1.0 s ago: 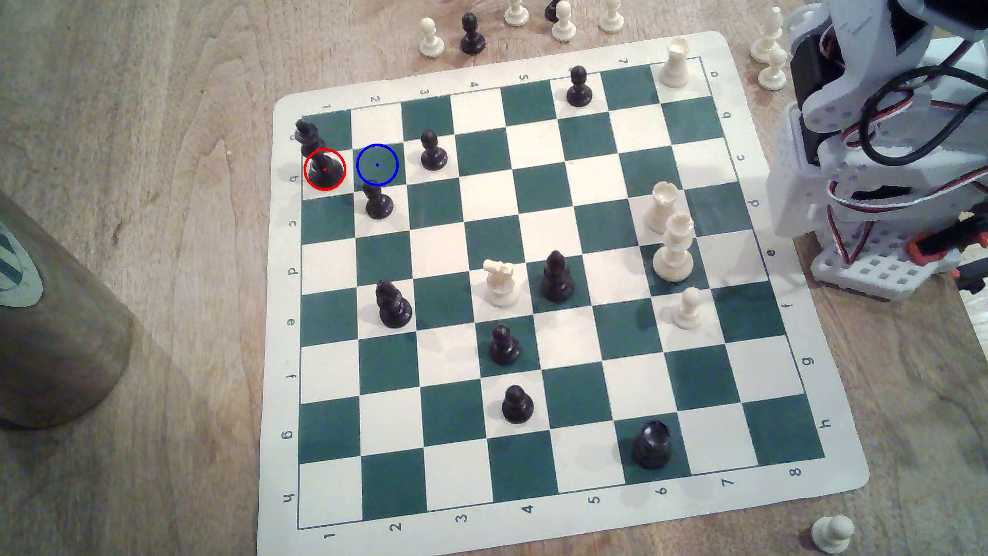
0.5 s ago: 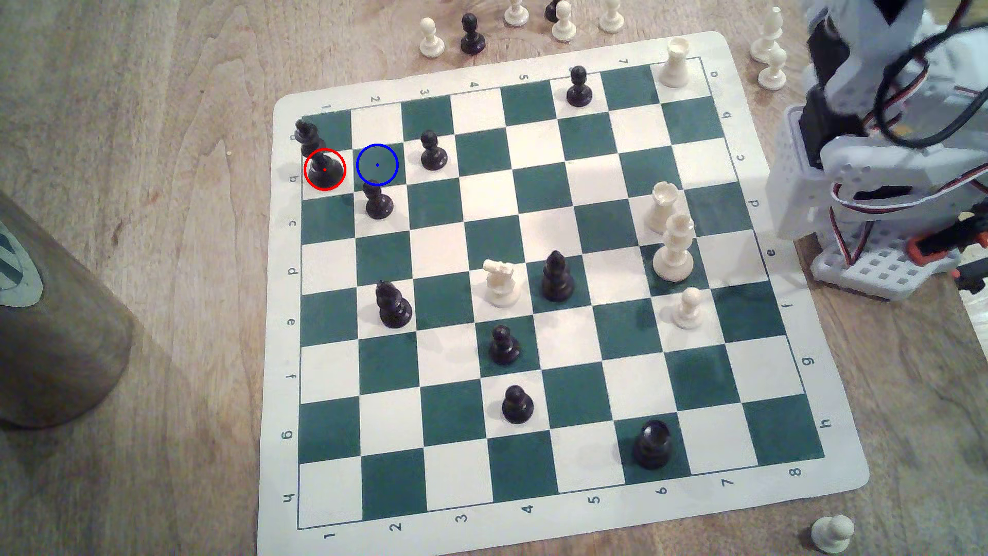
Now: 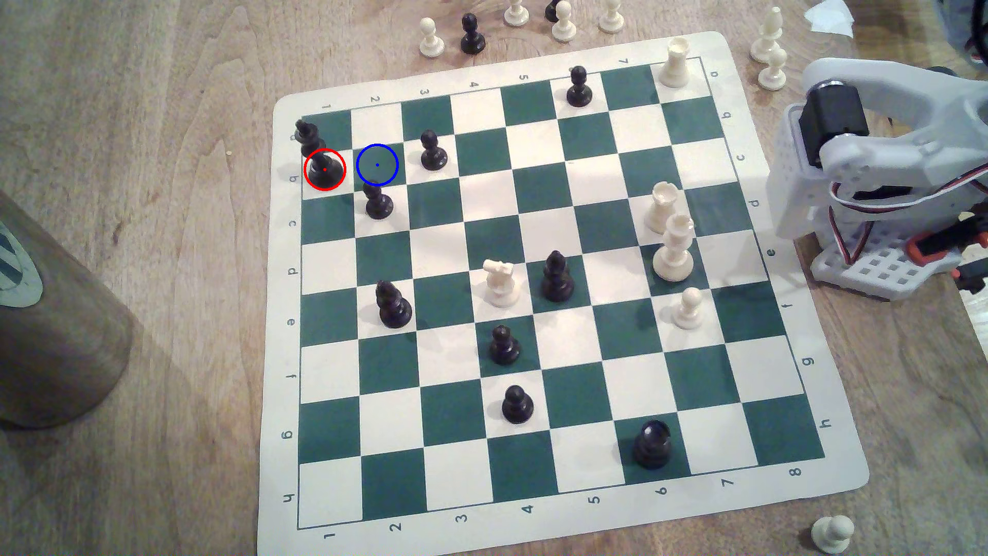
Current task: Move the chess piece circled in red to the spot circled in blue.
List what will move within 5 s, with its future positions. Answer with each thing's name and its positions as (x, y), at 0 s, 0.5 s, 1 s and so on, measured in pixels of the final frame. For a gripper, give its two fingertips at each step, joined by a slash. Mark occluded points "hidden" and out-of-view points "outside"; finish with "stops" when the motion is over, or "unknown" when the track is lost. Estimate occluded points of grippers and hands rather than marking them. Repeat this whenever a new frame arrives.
white robot gripper: outside outside (470, 82)/(462, 69) (409, 133)/(410, 128) (344, 143)/(345, 136) (299, 153)/(306, 145) (312, 173)/(321, 164) (292, 164)/(306, 148) (293, 168)/(313, 148) (287, 156)/(309, 136) (290, 147)/(307, 131)

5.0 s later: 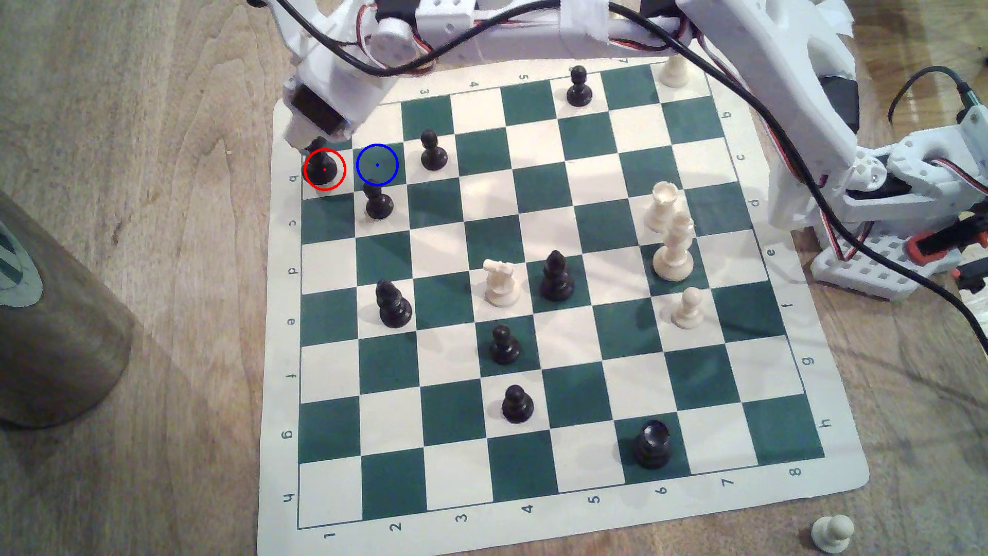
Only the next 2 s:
black chess king: (312, 150) (323, 110) (358, 102) (371, 128) (373, 144)
white robot gripper: (290, 147)/(307, 131) (302, 104)/(319, 89) (336, 94)/(355, 81) (349, 123)/(368, 109) (348, 142)/(370, 125)

